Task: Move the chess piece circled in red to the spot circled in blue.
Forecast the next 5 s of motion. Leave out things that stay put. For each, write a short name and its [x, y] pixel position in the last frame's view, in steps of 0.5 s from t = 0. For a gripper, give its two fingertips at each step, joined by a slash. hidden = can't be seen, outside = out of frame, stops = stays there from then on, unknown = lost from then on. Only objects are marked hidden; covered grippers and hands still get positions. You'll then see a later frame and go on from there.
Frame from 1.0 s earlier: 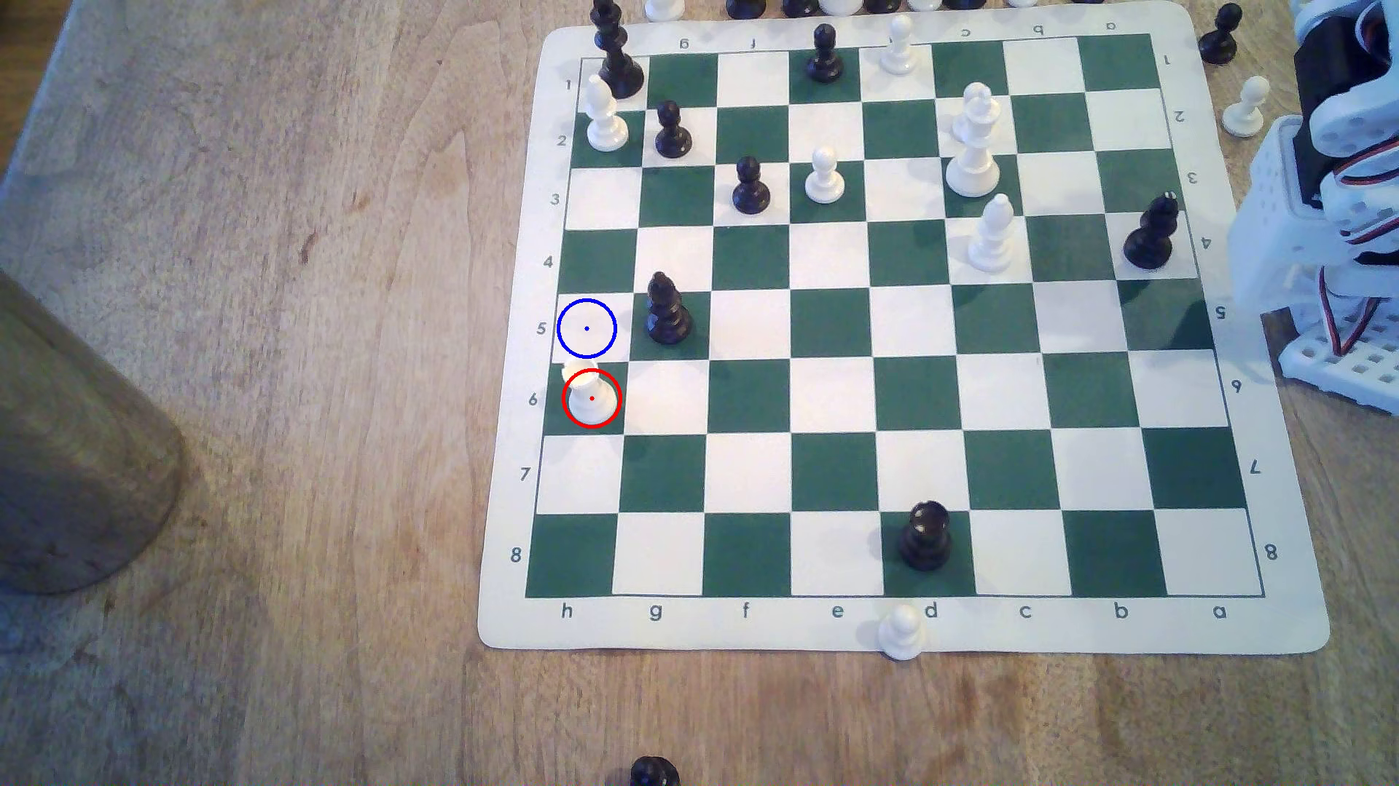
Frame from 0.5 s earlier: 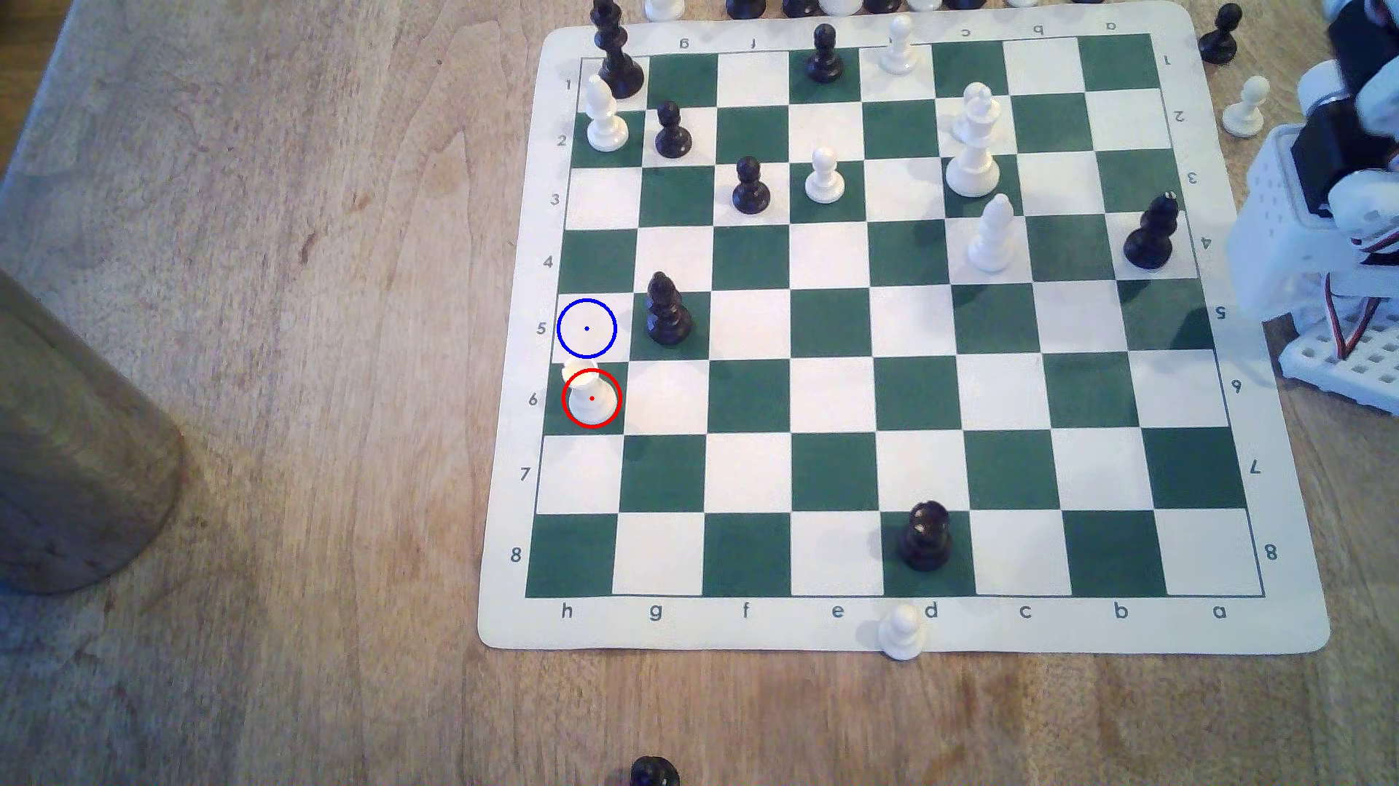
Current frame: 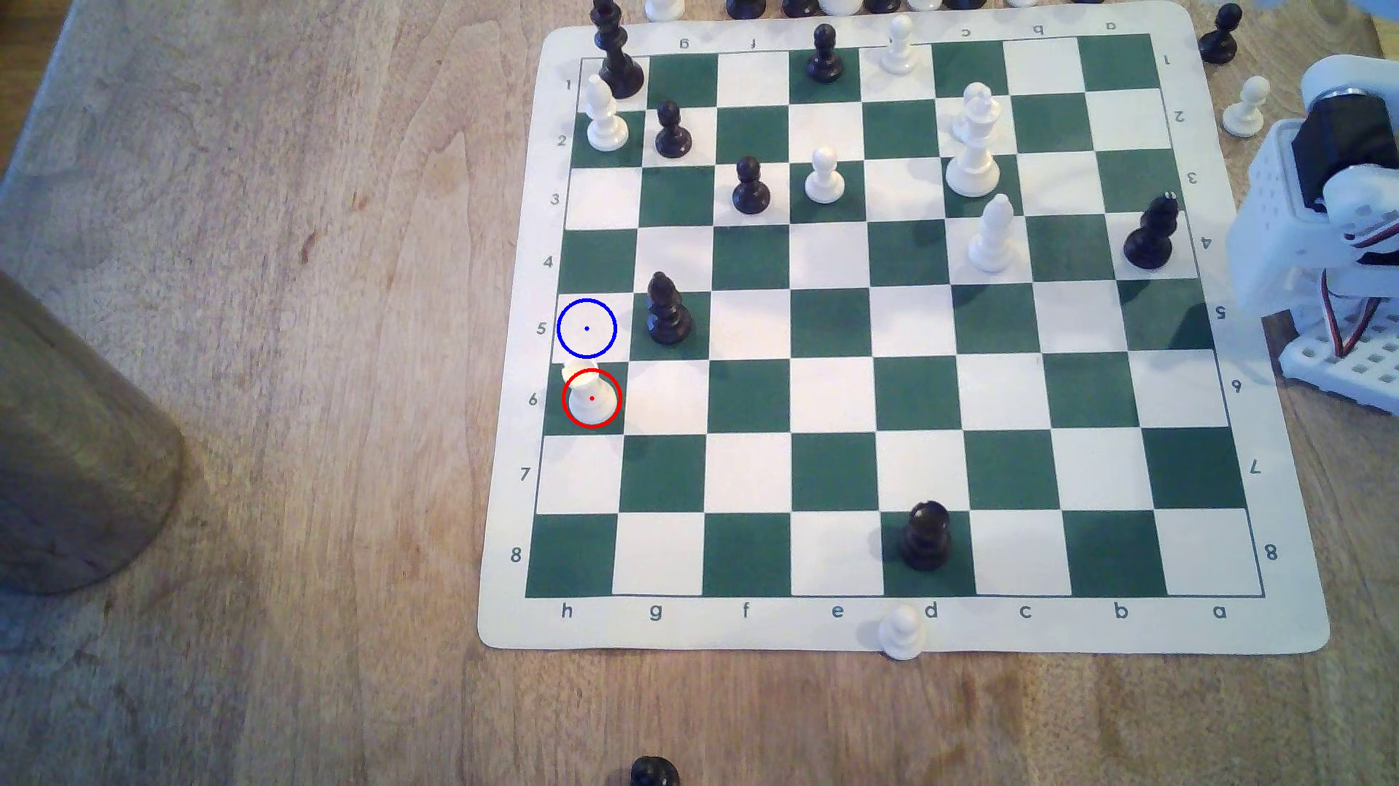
gripper: outside [897, 100]/[897, 101] [808, 204]/[815, 230] [706, 304]/[718, 350] [633, 304]/[638, 345] [617, 284]/[619, 327] [588, 334]/[589, 379] [579, 346]/[579, 392] [565, 348]/[565, 382] [564, 364]/[565, 397] [571, 364]/[571, 377]

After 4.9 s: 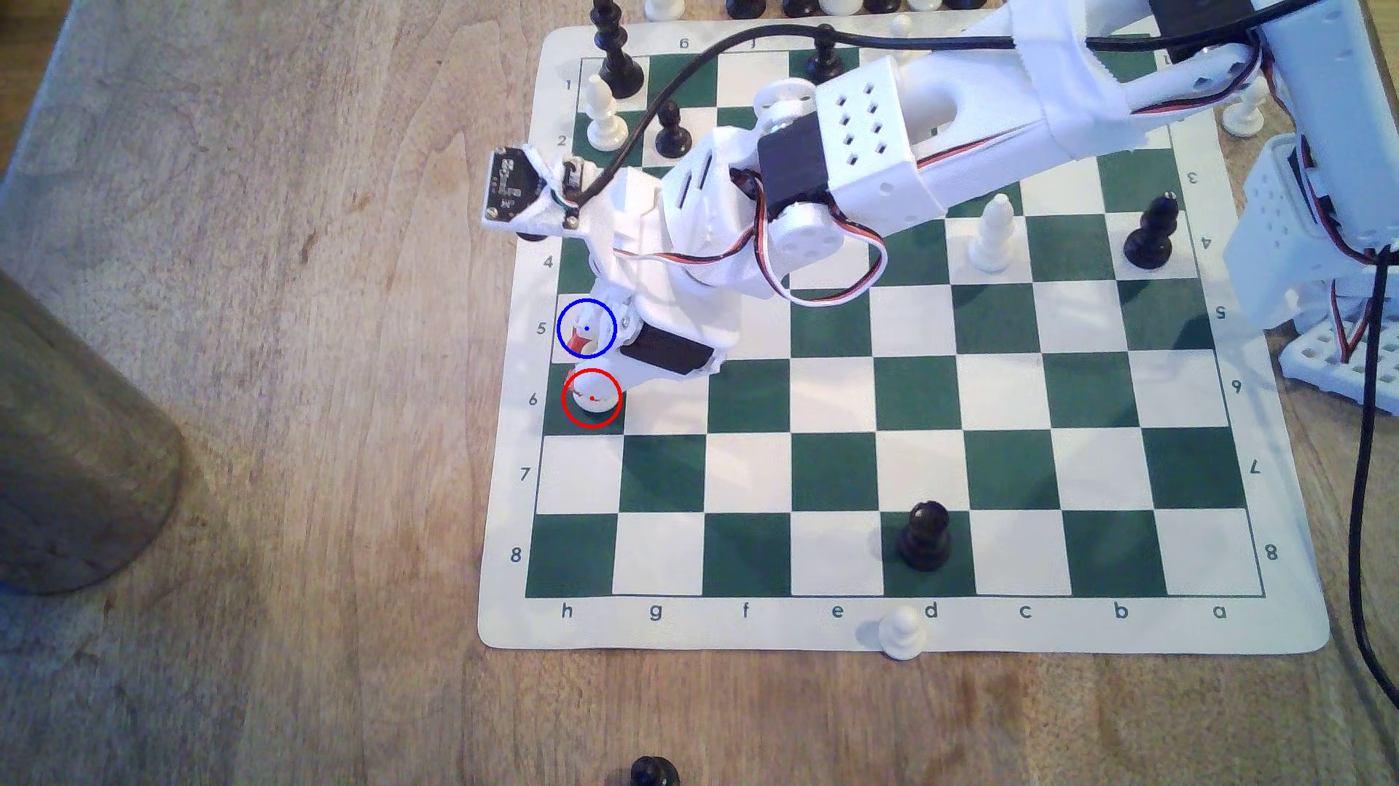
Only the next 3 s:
white chess piece: [588, 380] [568, 365] [574, 336] [580, 307] stops
gripper: [571, 364]/[571, 377] [550, 349]/[549, 361] [546, 230]/[545, 242] [560, 268]/[559, 280] [563, 284]/[562, 296] [571, 295]/[569, 328] [596, 265]/[591, 318]

